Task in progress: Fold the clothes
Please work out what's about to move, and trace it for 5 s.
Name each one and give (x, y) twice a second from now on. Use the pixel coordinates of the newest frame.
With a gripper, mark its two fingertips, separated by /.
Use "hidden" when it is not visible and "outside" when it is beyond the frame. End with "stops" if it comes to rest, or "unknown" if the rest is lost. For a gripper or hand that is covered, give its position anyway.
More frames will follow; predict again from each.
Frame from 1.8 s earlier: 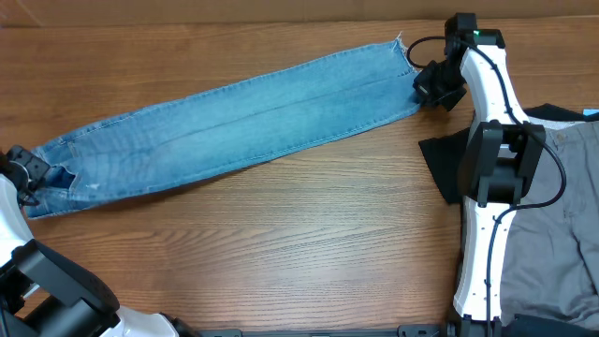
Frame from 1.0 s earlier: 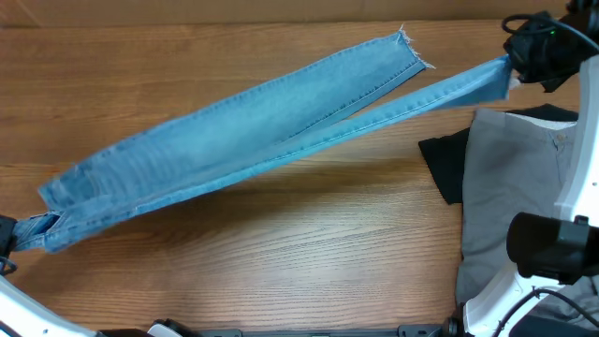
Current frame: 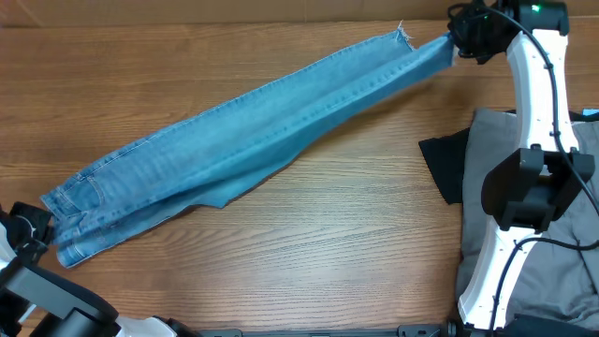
robot's left gripper: (46, 240)/(46, 239) (39, 219)/(43, 211) (38, 221)/(43, 213) (38, 225)/(44, 215) (37, 225)/(44, 214) (37, 225)/(44, 214) (38, 225)/(44, 214) (37, 227)/(47, 212) (28, 231)/(51, 197) (32, 223)/(46, 202) (82, 245)/(82, 245)
robot's right gripper: (453, 35)/(453, 35) (442, 25)/(442, 25) (413, 20)/(430, 45) (405, 61)/(430, 88) (422, 74)/(430, 83) (421, 78)/(421, 79) (411, 2)/(414, 8) (387, 32)/(406, 63) (405, 63)/(428, 84) (399, 67)/(428, 89) (399, 83)/(429, 107)

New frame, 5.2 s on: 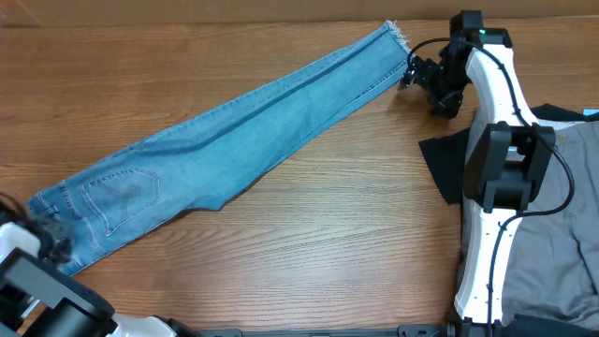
blue jeans: (224, 152) (224, 152) (224, 152) (226, 157) (231, 165) (233, 169) (233, 169) (236, 168) (251, 162) (256, 161) (256, 162)
robot's left gripper: (52, 249)/(52, 249) (53, 227)/(55, 222) (80, 218)/(85, 206) (86, 217)/(91, 204) (88, 218)/(93, 205) (85, 217)/(91, 203) (84, 217)/(91, 202) (84, 217)/(91, 202) (84, 217)/(91, 201) (84, 217)/(91, 201) (88, 213)/(97, 197)
robot's right gripper: (400, 90)/(431, 112) (402, 62)/(423, 74) (402, 57)/(424, 72) (388, 63)/(397, 70) (409, 106)/(409, 106) (443, 90)/(462, 103) (432, 95)/(444, 103) (436, 99)/(436, 99) (452, 70)/(452, 70) (466, 74)/(491, 90) (458, 84)/(484, 98)

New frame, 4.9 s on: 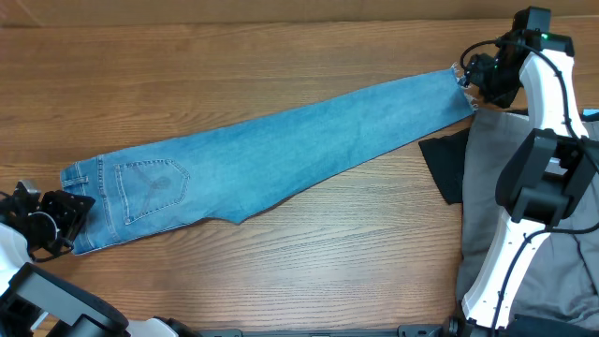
blue jeans: (256, 162) (256, 162) (256, 162) (256, 162) (256, 162) (256, 162) (256, 162) (256, 163) (265, 162) (374, 133) (328, 145)
robot's left gripper: (85, 216)/(93, 199) (80, 190)/(89, 176) (91, 161)/(108, 151) (91, 162)/(110, 152) (90, 163)/(111, 152) (99, 159)/(122, 149) (99, 157)/(122, 147) (99, 158)/(123, 147) (75, 143)/(108, 129) (41, 122)/(84, 103) (34, 112)/(80, 91)
robot's right gripper: (460, 84)/(485, 97) (445, 97)/(465, 106) (438, 96)/(456, 105) (459, 93)/(471, 101) (443, 97)/(452, 104) (444, 101)/(447, 104) (453, 97)/(466, 109) (450, 106)/(451, 106) (468, 78)/(468, 78) (533, 21)/(534, 21) (344, 67)/(344, 67)

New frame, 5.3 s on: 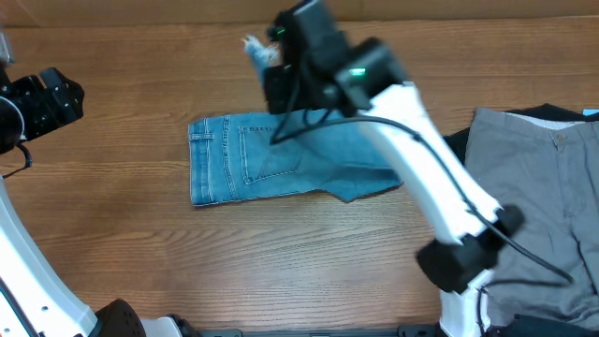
robot's left gripper: (37, 111)/(83, 90) (36, 115)/(88, 90) (56, 135)/(104, 109) (167, 157)/(196, 147) (179, 180)/(211, 170) (205, 182)/(222, 176) (216, 180)/(216, 180) (211, 149)/(211, 149) (194, 158)/(208, 156) (186, 170)/(210, 166) (182, 176)/(219, 169)
robot's right gripper: (270, 96)/(271, 96) (218, 148)/(240, 142) (299, 122)/(326, 122) (358, 122)/(381, 127) (354, 143)/(378, 146) (352, 140)/(376, 142) (352, 140)/(376, 142) (384, 132)/(409, 138) (387, 138)/(397, 141) (375, 173)/(376, 173) (375, 173)/(376, 173)

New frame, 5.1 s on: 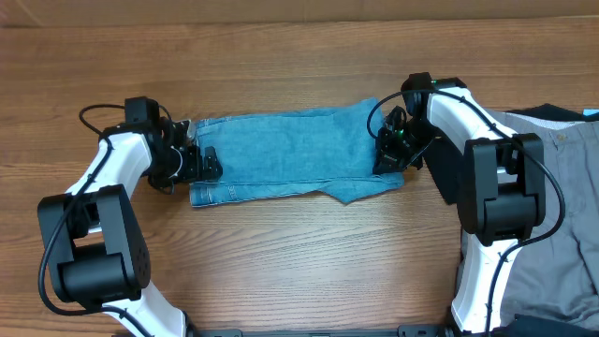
blue jeans: (299, 154) (299, 157) (240, 149) (300, 155) (307, 174) (285, 158) (314, 172) (326, 178) (329, 179) stops
robot's left gripper: (185, 178)/(221, 171) (207, 182)/(209, 181) (159, 137)/(160, 137) (246, 133)/(248, 133) (244, 138)/(246, 138) (238, 112)/(239, 112) (287, 127)/(288, 127) (333, 172)/(342, 175) (284, 126)/(318, 134) (282, 159)/(295, 159) (281, 179)/(303, 179)
robot's right gripper: (375, 173)/(376, 173) (375, 174)/(376, 174) (379, 152)/(382, 153) (376, 144)/(379, 145) (301, 181)/(302, 181) (281, 193)/(284, 194) (389, 156)/(393, 159) (401, 159)/(406, 162) (390, 143)/(397, 147) (329, 179)/(338, 180) (345, 211)/(354, 214)

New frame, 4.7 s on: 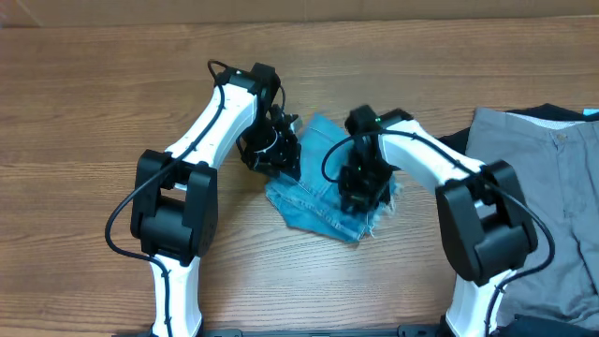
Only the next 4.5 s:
blue jeans: (332, 181) (332, 181) (330, 174) (324, 150) (327, 150) (334, 150) (285, 133) (152, 87) (118, 89) (104, 92)
robot's left gripper: (279, 175)/(300, 177) (282, 180)/(301, 181) (290, 176)/(290, 176) (248, 121)/(279, 117) (269, 176)/(298, 165) (301, 174)/(319, 162) (296, 171)/(297, 170) (139, 108)/(140, 106) (105, 105)/(110, 94) (111, 155)/(128, 120)
robot's right gripper: (345, 212)/(354, 214) (344, 210)/(353, 213) (337, 203)/(350, 207) (334, 152)/(350, 154) (339, 160)/(354, 163) (339, 161)/(352, 164) (345, 171)/(360, 173) (351, 141)/(370, 143) (352, 146)/(371, 149) (353, 148)/(371, 151)

